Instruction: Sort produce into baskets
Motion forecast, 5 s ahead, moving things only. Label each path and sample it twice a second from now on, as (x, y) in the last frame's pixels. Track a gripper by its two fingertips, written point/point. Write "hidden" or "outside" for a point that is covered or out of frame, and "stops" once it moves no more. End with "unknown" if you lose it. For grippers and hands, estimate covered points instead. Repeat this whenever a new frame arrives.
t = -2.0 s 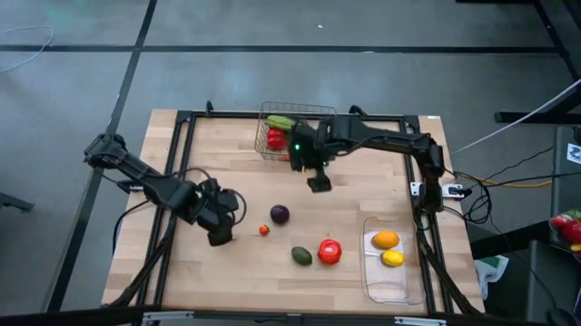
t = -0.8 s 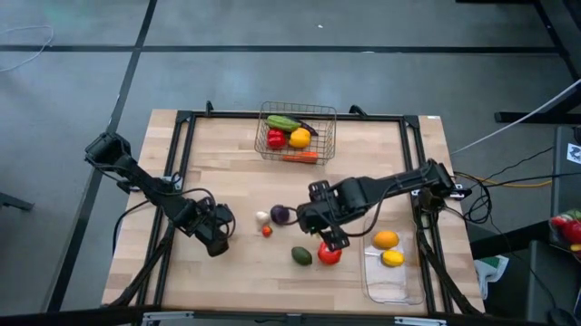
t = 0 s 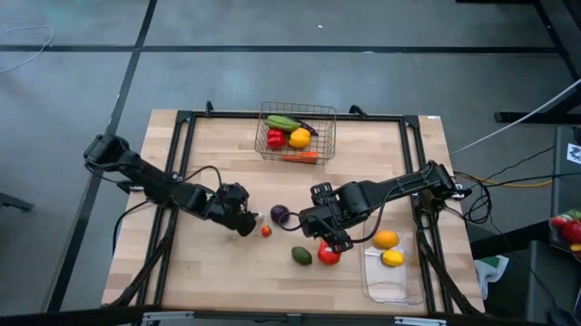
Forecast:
white garlic bulb: (257, 217) (257, 217) (257, 216) (263, 210) (270, 199) (280, 157) (277, 132) stops
robot's left gripper: (248, 201)/(258, 214) (252, 208)/(262, 220) (253, 210)/(262, 222) (261, 212)/(265, 219) (271, 197)/(276, 205) (288, 154)/(294, 162) (274, 120)/(281, 127) (274, 130)/(280, 137) stops
robot's right gripper: (326, 234)/(318, 209) (326, 234)/(317, 209) (331, 233)/(323, 208) (338, 236)/(328, 210) (349, 208)/(343, 180) (339, 205)/(337, 181) (330, 213)/(329, 190) stops

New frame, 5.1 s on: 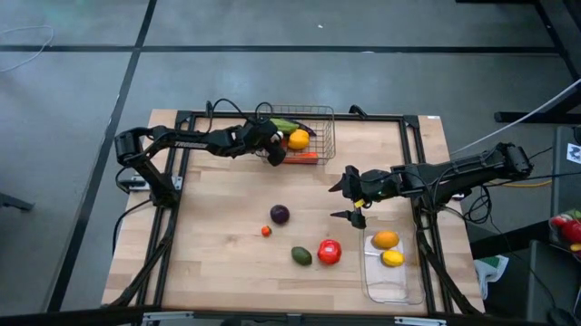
white garlic bulb: (277, 137) (276, 137) (275, 135) (275, 135) (280, 142) (288, 153) (290, 158) stops
robot's left gripper: (276, 133)/(282, 141) (275, 134)/(282, 140) (275, 134)/(282, 140) (274, 133)/(281, 138) (275, 134)/(282, 140) (278, 138)/(287, 148) (277, 132)/(283, 144) (243, 150)/(246, 165) (230, 165)/(230, 181) (225, 166)/(225, 182) (227, 172)/(227, 187)

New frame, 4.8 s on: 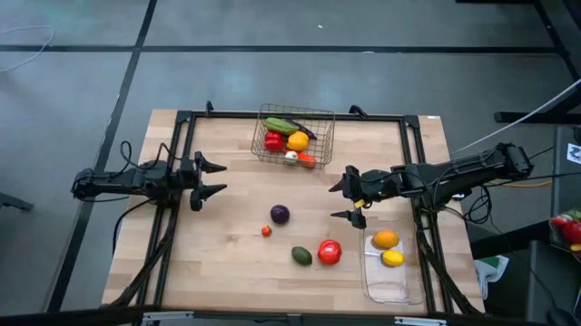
robot's right gripper: (330, 214)/(329, 191) (330, 214)/(329, 191) (331, 214)/(330, 191) (329, 215)/(330, 192) (330, 238)/(329, 213) (319, 256)/(321, 230) (327, 261)/(331, 237) (328, 262)/(331, 238) (327, 264)/(330, 240) stops

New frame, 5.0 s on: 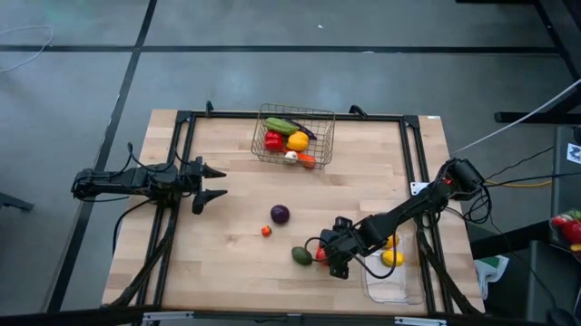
red pomegranate: (328, 254) (330, 254) (334, 249) hidden hidden hidden hidden hidden hidden (378, 256) hidden
robot's right gripper: (326, 262)/(329, 243) (328, 263)/(330, 244) (333, 257)/(336, 237) (347, 247)/(351, 227) (371, 252)/(375, 233) (377, 265)/(382, 246) (373, 266)/(378, 247) (372, 268)/(378, 244) (365, 266)/(370, 244) (344, 258)/(351, 236) (334, 262)/(342, 241)

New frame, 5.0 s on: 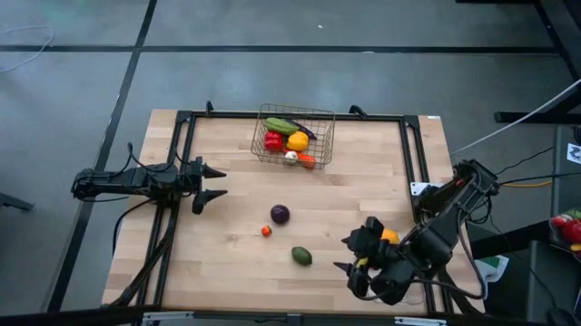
robot's left gripper: (227, 177)/(227, 191) (227, 177)/(228, 191) (226, 171)/(228, 185) (228, 170)/(229, 182) (239, 171)/(240, 184) (248, 181)/(248, 195) (252, 189)/(252, 203) (261, 191)/(261, 206) (271, 193)/(272, 208) stops
robot's right gripper: (334, 262)/(342, 241) (320, 239)/(331, 221) (310, 236)/(320, 218) (299, 253)/(307, 235) (296, 260)/(304, 242) (296, 259)/(304, 243) (300, 258)/(306, 245) (309, 256)/(314, 243) (328, 262)/(330, 248) (342, 263)/(344, 248) (376, 245)/(378, 231)

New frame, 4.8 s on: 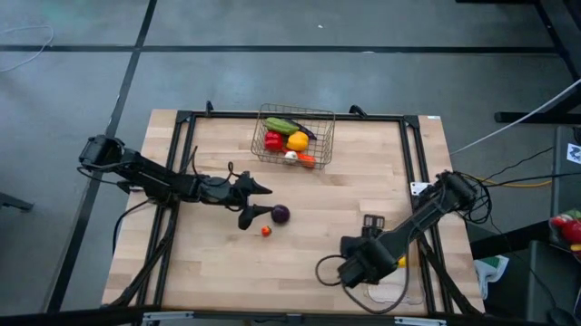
robot's left gripper: (273, 193)/(274, 208) (272, 192)/(274, 207) (272, 192)/(274, 207) (272, 192)/(274, 207) (272, 190)/(274, 206) (279, 185)/(280, 204) (288, 193)/(288, 215) (286, 200)/(287, 222) (281, 201)/(283, 222) (281, 204)/(283, 224) (281, 202)/(283, 218)
robot's right gripper: (366, 254)/(368, 240) (381, 241)/(382, 228) (381, 243)/(383, 226) (381, 247)/(383, 223) (381, 247)/(383, 223) (381, 247)/(383, 223) (379, 249)/(382, 225) stops

